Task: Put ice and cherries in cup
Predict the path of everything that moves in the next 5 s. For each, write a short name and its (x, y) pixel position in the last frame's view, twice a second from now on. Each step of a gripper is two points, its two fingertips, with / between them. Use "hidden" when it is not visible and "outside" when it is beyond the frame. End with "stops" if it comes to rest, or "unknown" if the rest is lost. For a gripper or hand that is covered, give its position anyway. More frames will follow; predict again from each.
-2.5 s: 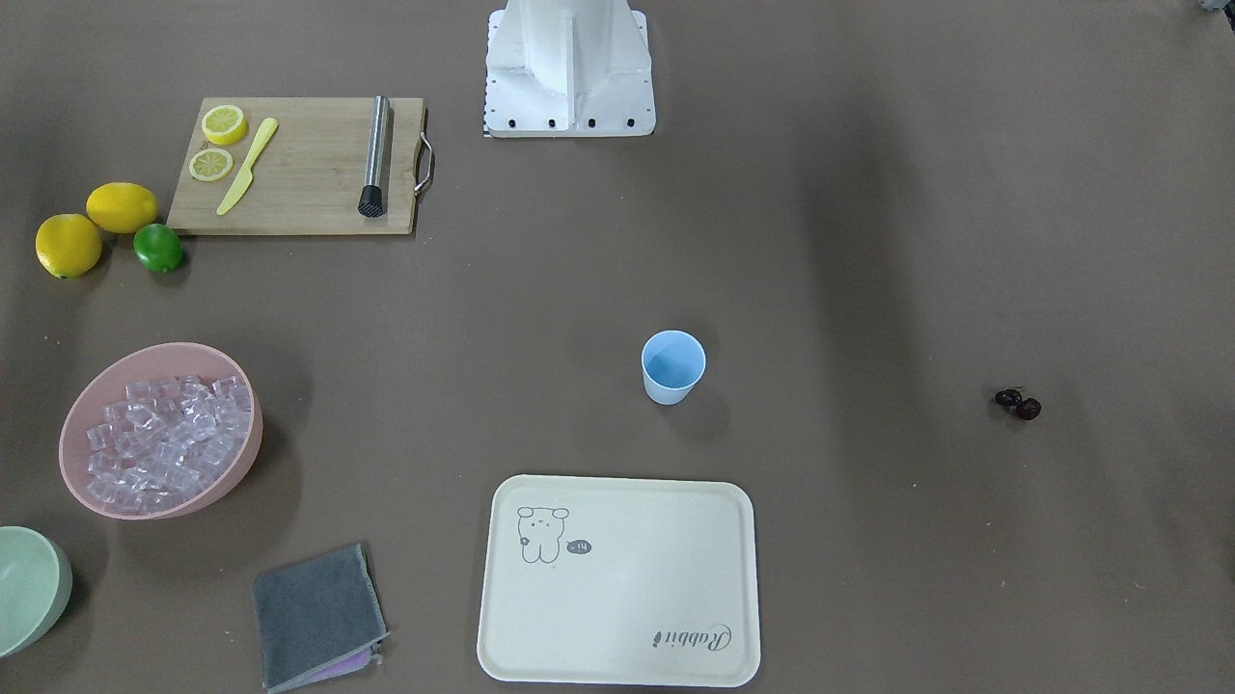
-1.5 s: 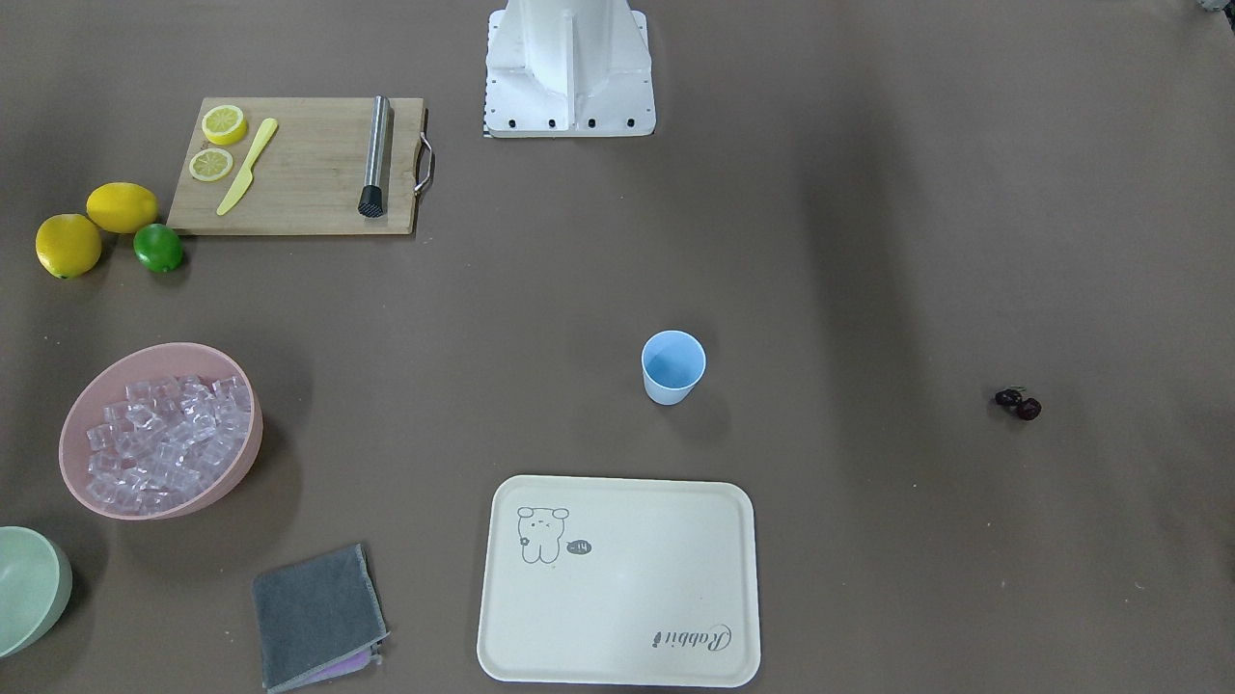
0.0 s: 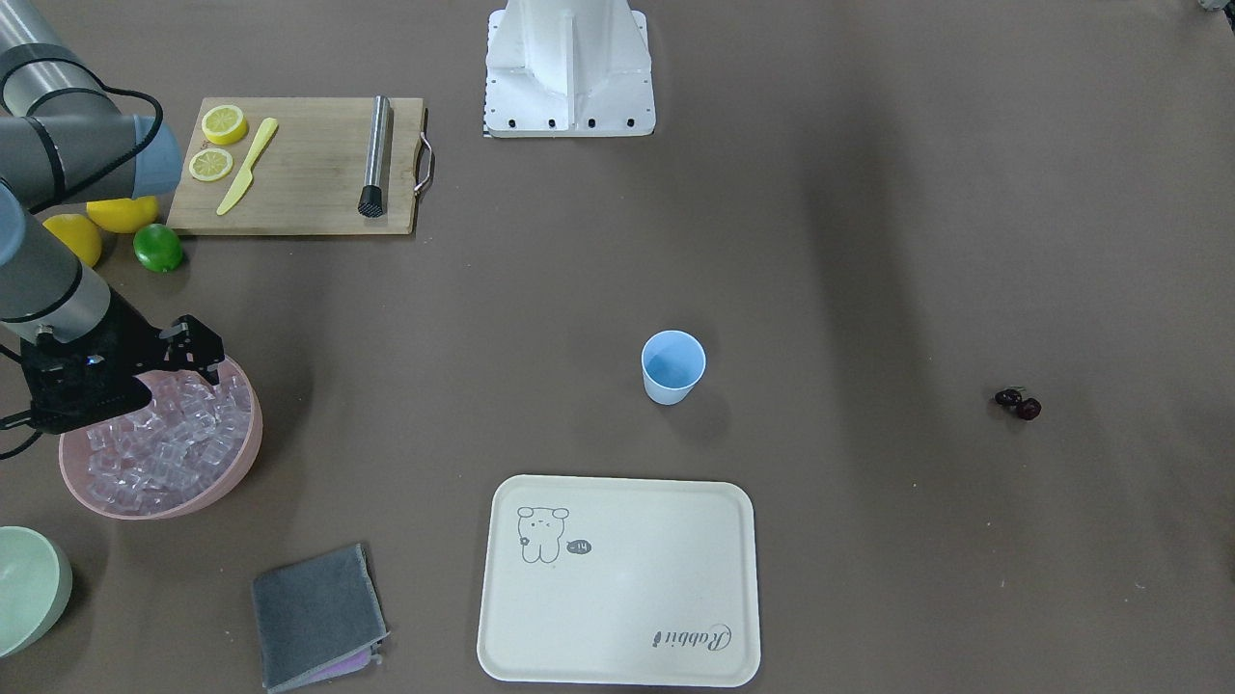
clear ice cube: (195, 407) (195, 407) (195, 407) (195, 407) (211, 408) (234, 409) (290, 404) (434, 380) (578, 355) (624, 360) (648, 370)
robot's right gripper: (238, 393)/(158, 420) (223, 407)/(177, 426) (213, 405)/(172, 422) (209, 405)/(177, 418) (195, 410)/(177, 417) (190, 418)/(169, 426) (316, 397)/(295, 402) (497, 353)/(476, 356) (617, 346)/(597, 347) (664, 349)/(645, 350) (683, 344)/(665, 345)

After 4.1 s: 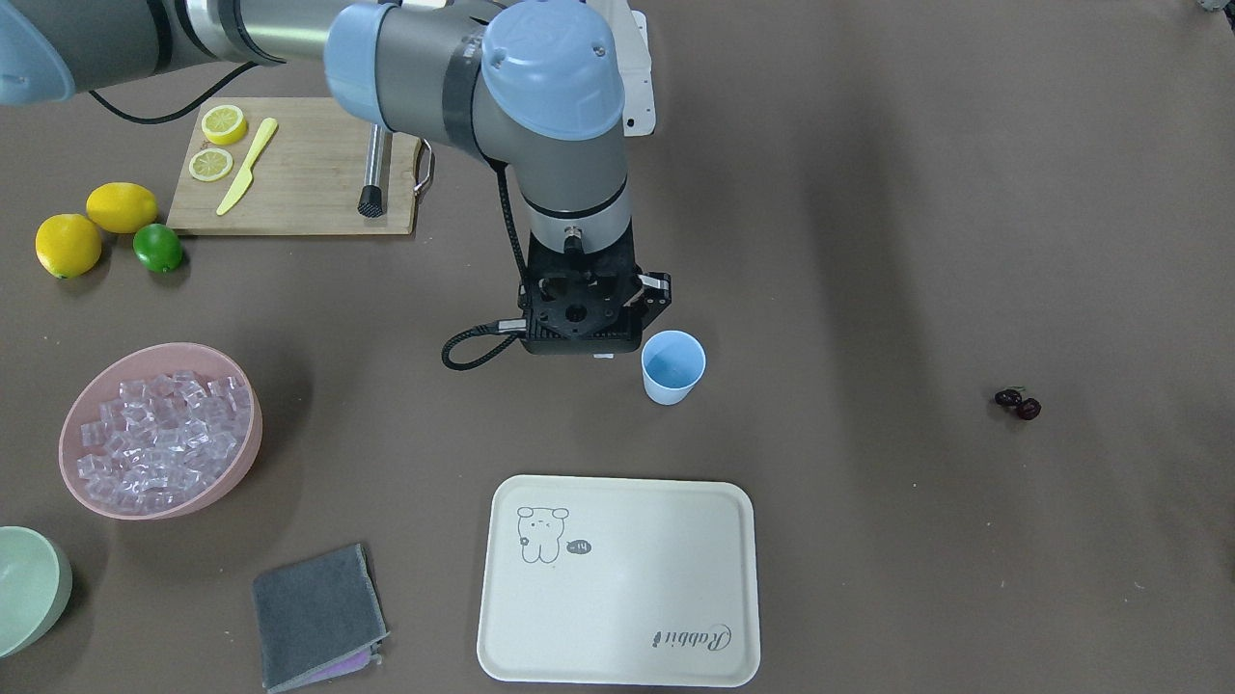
clear ice cube: (604, 351) (628, 361) (652, 372) (670, 380) stops
robot's right gripper: (630, 349)/(610, 350) (669, 346)/(650, 347) (684, 344)/(665, 345) (692, 342)/(639, 347) (518, 368)/(440, 384) (266, 400)/(186, 428) (186, 422)/(108, 447) (208, 419)/(136, 444) (223, 415)/(154, 439) (216, 419)/(162, 439) (203, 425)/(165, 439)

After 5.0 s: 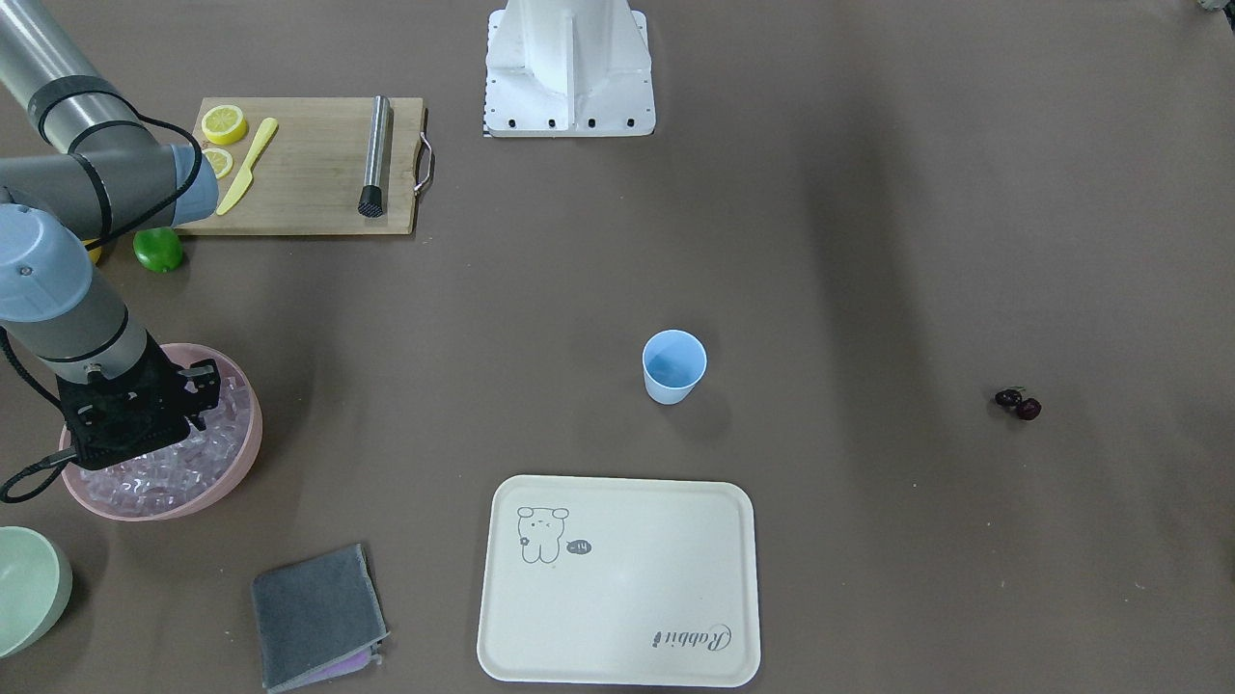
clear ice cube: (195, 426) (207, 428) (218, 429) (339, 401) (551, 349) (684, 323) (679, 343) (675, 363) stops
robot's right gripper: (203, 426)/(165, 439) (200, 432)/(180, 439) (206, 434)/(185, 442) (366, 392)/(344, 398) (625, 328)/(605, 330) (704, 310)/(684, 311) (709, 315)/(666, 318) (627, 330)/(549, 339) (347, 380)/(262, 403) (217, 415)/(129, 439) (208, 439)/(127, 462)

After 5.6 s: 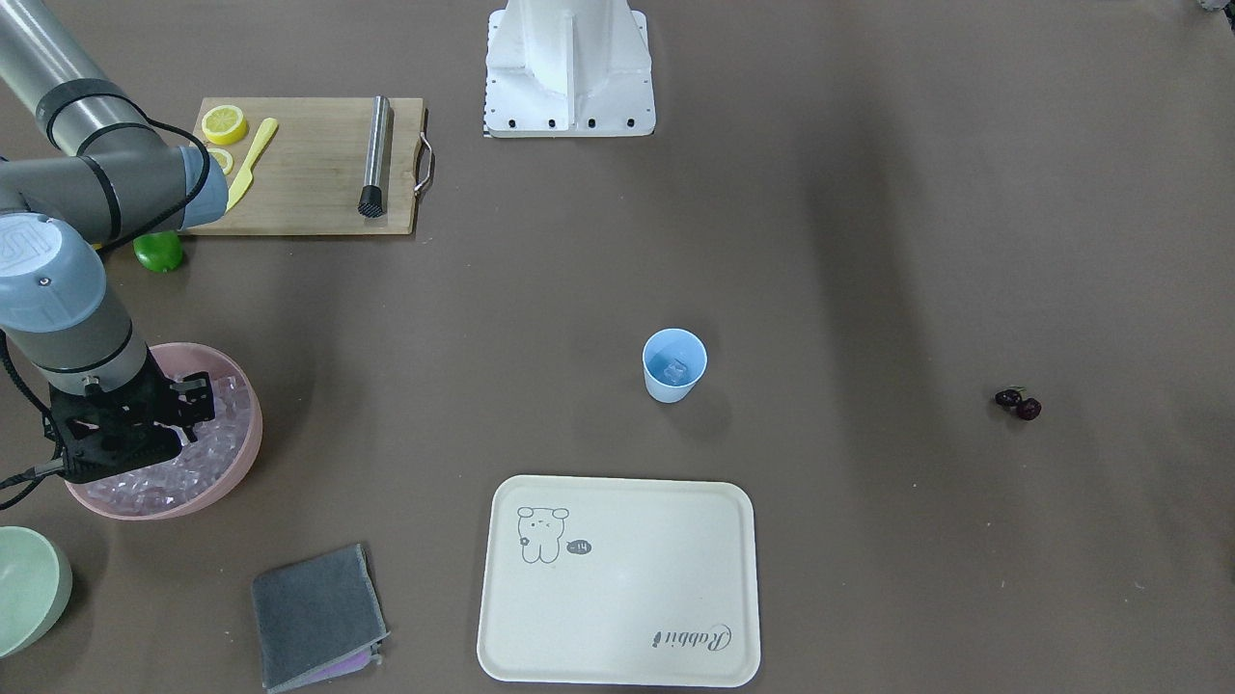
clear ice cube: (176, 432) hidden hidden hidden hidden hidden hidden hidden hidden (664, 362) (664, 362)
robot's right gripper: (196, 436)/(130, 454) (188, 430)/(133, 445) (187, 428)/(146, 439) (192, 427)/(162, 435) (207, 425)/(182, 433) (375, 386)/(350, 391) (615, 345)/(592, 345) (691, 339)/(668, 338) (698, 337)/(666, 337) (708, 326)/(633, 329) (570, 365)/(486, 375)

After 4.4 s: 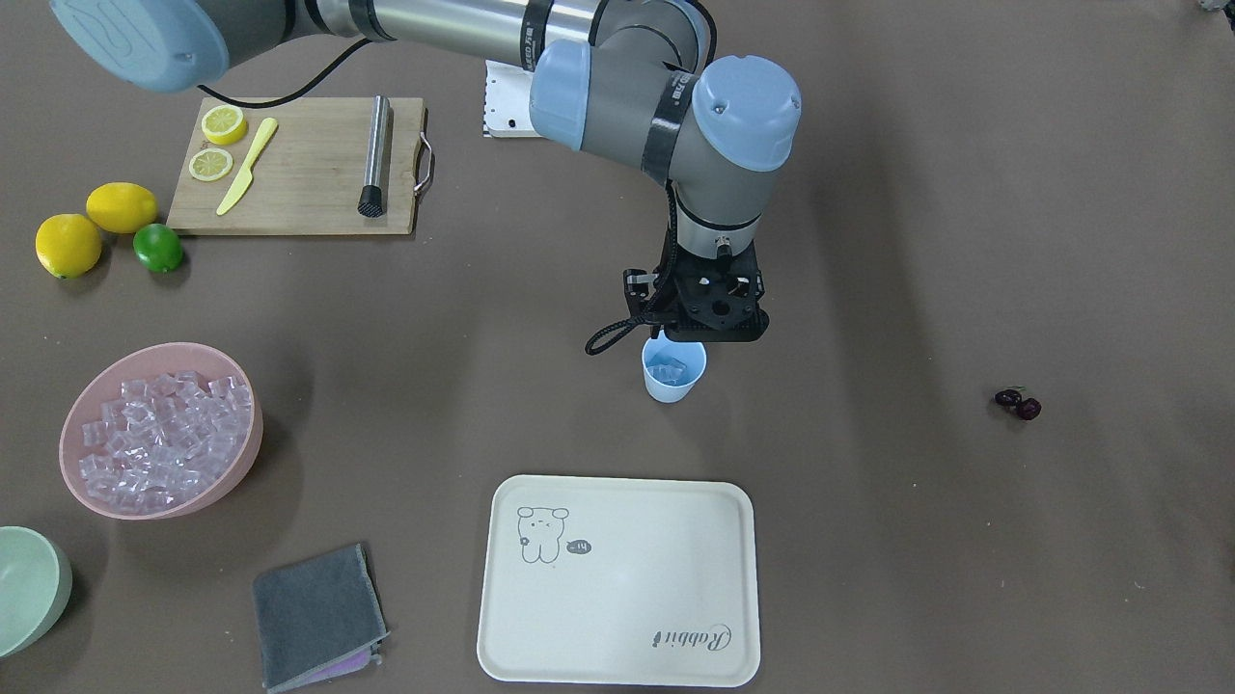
robot's left gripper: outside outside outside outside/(1180, 344) (1199, 389)/(1119, 381) (1130, 406)/(1055, 392) (1117, 421)/(1042, 409) (1095, 429)/(1024, 411) (1082, 432)/(1015, 410) (1067, 431)/(1007, 409) (1052, 417)/(1002, 399)
robot's right gripper: (710, 326)/(644, 328) (625, 350)/(544, 357) (335, 416)/(240, 437) outside outside outside outside outside stops

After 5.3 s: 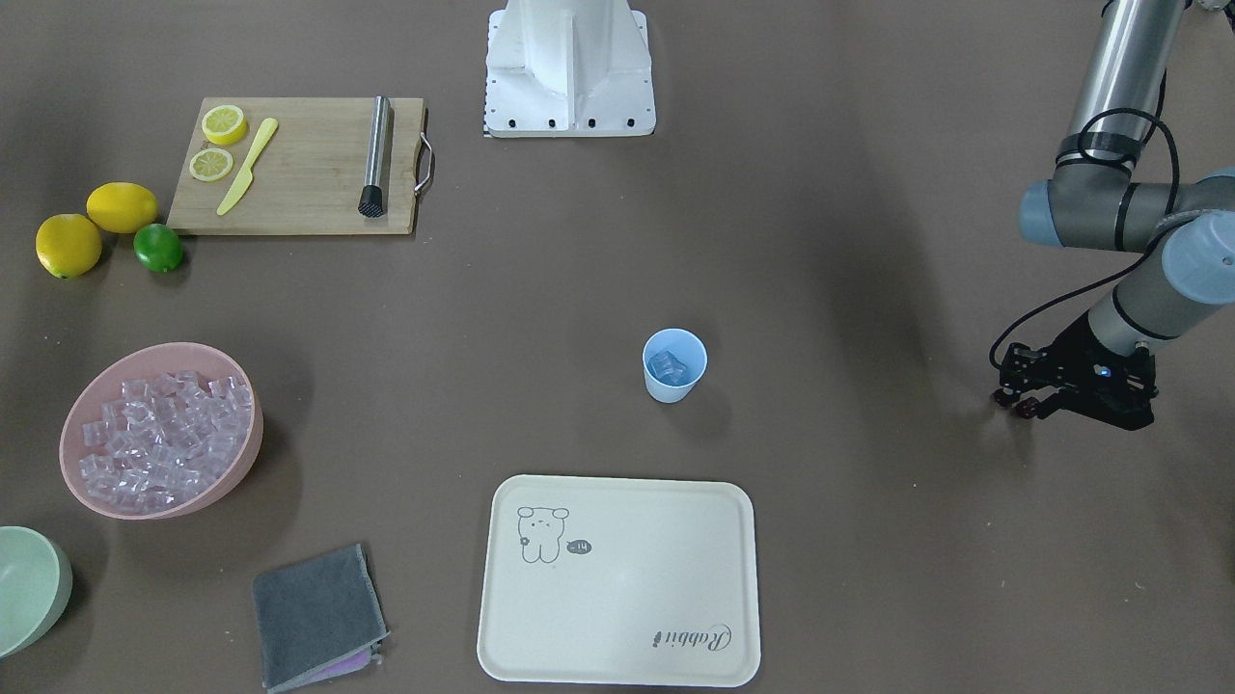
pair of dark red cherries: (1015, 403) (1014, 399) (951, 393) (854, 387) (757, 380) (718, 378) (685, 376) stops
robot's left gripper: (1043, 413)/(1001, 398) (1024, 408)/(1008, 402) (1025, 419)/(1011, 415) (948, 420)/(933, 418) (765, 378)/(750, 379) (699, 355)/(684, 356) (709, 344)/(669, 347) (788, 330)/(720, 337) (1081, 354)/(1009, 355) outside outside

